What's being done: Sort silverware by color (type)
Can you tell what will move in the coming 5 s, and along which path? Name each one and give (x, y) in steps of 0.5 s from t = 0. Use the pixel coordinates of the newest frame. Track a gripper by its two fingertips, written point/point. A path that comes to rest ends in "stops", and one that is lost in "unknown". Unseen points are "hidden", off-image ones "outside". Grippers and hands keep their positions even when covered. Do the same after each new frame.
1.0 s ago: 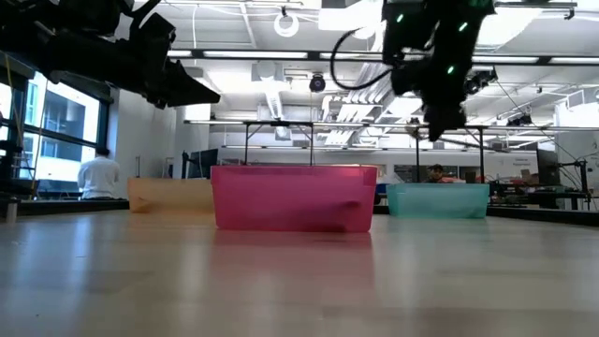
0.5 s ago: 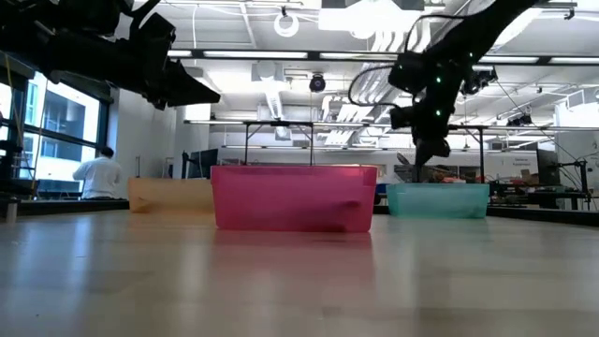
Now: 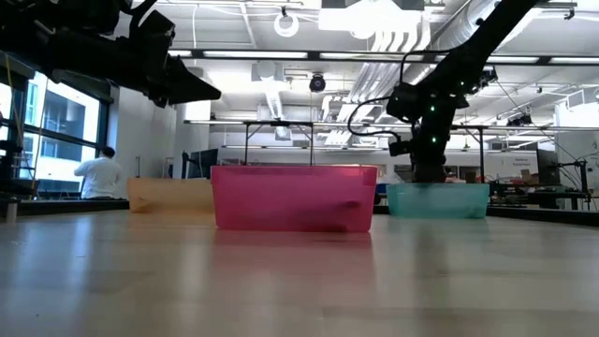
robot's left gripper: (220, 94)/(220, 94) (218, 94)/(218, 94) (199, 89)/(199, 89) (187, 90)/(187, 90) (175, 101)/(175, 101) (160, 88)/(160, 88) (157, 81)/(156, 80) (162, 85)/(162, 84) stops
robot's right gripper: (418, 193)/(418, 193) (406, 171)/(407, 167) (379, 147)/(380, 146) (404, 121)/(404, 121) (428, 103)/(428, 103) (440, 81)/(440, 81) (457, 74)/(457, 74) (457, 100)/(457, 100) stops

